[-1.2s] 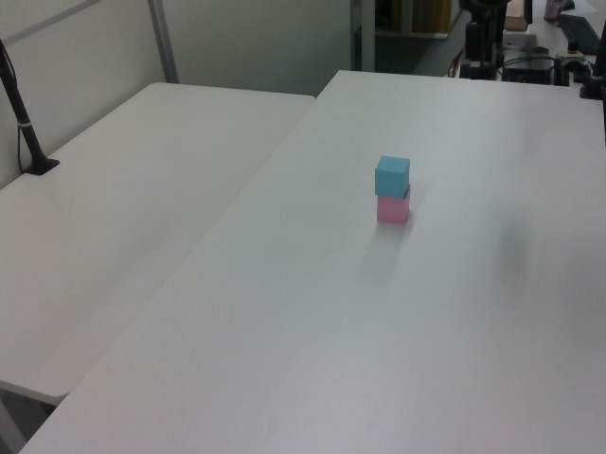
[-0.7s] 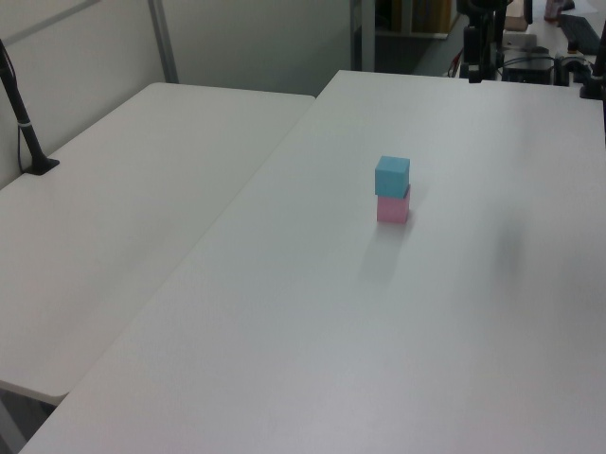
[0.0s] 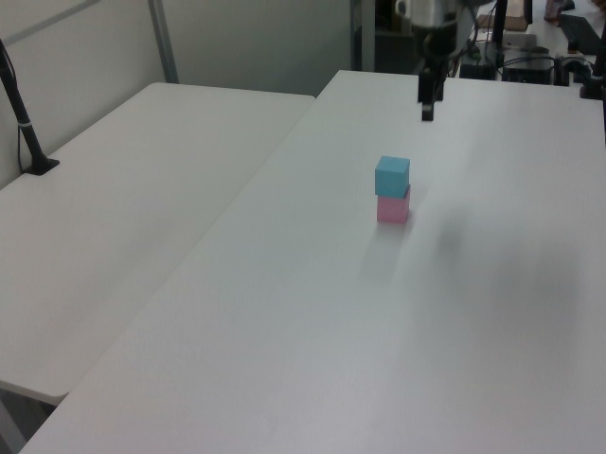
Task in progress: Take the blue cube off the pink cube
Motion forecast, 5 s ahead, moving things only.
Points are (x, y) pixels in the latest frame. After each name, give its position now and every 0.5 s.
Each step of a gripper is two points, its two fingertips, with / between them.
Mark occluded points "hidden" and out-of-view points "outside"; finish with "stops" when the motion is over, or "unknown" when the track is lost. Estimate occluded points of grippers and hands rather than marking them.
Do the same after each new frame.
blue cube: (392, 177) (392, 177) (390, 173) (393, 157) (386, 179) (364, 245) (347, 283) (333, 285) (330, 279) (329, 273) (329, 273)
gripper: (436, 102)/(427, 120) (402, 156)/(394, 177) (392, 166)/(388, 179) (396, 142)/(392, 154) (391, 156)/(388, 169) (366, 230)/(361, 246) (353, 271)/(348, 289) (338, 271)/(328, 287) (332, 261)/(321, 277) (339, 234)/(324, 260) (365, 162)/(354, 185)

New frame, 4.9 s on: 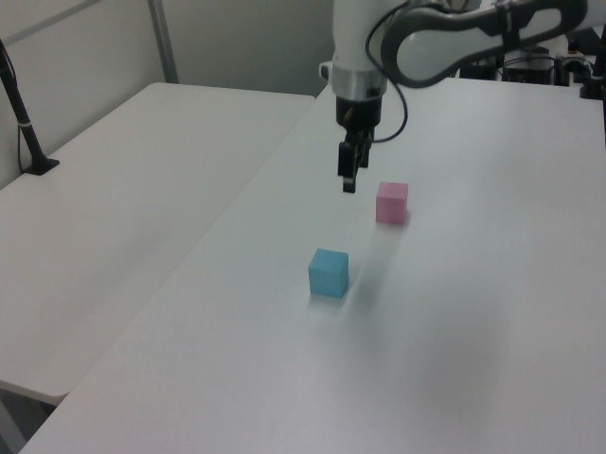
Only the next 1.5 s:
gripper: (362, 167)/(349, 190) (394, 164)/(388, 187) (400, 148)/(394, 171) (465, 52)/(455, 68)

